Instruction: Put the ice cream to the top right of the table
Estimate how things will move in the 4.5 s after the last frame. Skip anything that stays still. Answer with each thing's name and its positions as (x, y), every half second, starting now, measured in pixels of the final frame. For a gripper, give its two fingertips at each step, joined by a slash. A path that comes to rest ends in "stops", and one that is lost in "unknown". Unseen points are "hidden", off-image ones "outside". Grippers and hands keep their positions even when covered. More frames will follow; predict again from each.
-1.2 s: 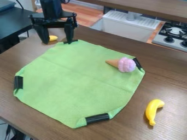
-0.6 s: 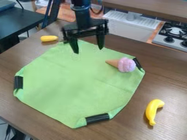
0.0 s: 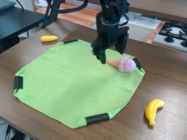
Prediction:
pink toy ice cream cone: (123, 65) (123, 65) (123, 65) (124, 66) (143, 62) (161, 67) (165, 79) (165, 84) (162, 85) (158, 84)
black robot gripper: (104, 64)/(122, 54) (116, 63)/(131, 52) (116, 71)/(129, 61) (119, 72)/(132, 63) (136, 68)/(152, 60) (151, 71)/(172, 68) (154, 81)/(176, 82) (153, 86)/(176, 90) (150, 80)/(174, 84) (137, 56)/(162, 56)

